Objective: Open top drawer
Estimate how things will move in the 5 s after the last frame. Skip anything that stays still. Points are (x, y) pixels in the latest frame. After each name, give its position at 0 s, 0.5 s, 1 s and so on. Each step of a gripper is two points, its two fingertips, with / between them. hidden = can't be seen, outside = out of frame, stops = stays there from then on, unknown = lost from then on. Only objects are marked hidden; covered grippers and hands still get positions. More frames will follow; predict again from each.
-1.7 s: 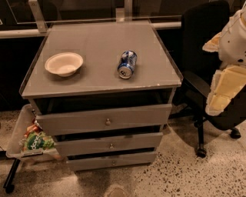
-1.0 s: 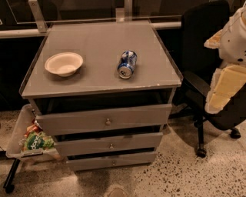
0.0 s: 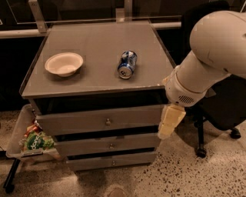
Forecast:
gripper with yellow fingers: (163, 137)/(163, 82) (157, 140)/(158, 86) (149, 142)/(152, 92) (141, 142)/(146, 97) (137, 141)/(143, 100) (134, 139)/(139, 101) (132, 138)/(137, 102) (130, 139)/(135, 104) (129, 143)/(134, 107) (131, 149)/(135, 110) (138, 159)/(141, 112)

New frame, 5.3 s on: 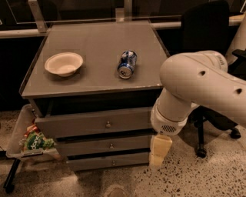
gray wooden drawer: (104, 116) (104, 116) (104, 116) (104, 116) (104, 116) (104, 116) (104, 116) (104, 117) (105, 120) stops
gripper with yellow fingers: (155, 167)/(157, 109) (151, 164)/(154, 109) (142, 158)/(145, 107) (135, 150)/(137, 105) (131, 143)/(134, 103) (130, 145)/(134, 106) (130, 147)/(133, 110) (132, 149)/(135, 111) (138, 154)/(140, 115) (137, 155)/(139, 116) (137, 158)/(139, 119)

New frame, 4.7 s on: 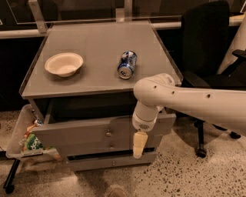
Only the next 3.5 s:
gray wooden drawer: (105, 120) (105, 123) (105, 126) (105, 130) (105, 134) (105, 139) (105, 142) (105, 143)
gripper with yellow fingers: (137, 157)/(139, 117) (137, 159)/(139, 120) (138, 164)/(140, 124) (140, 171)/(142, 131) (142, 179)/(145, 139) (144, 190)/(148, 147) (146, 195)/(150, 153) (148, 195)/(151, 157)

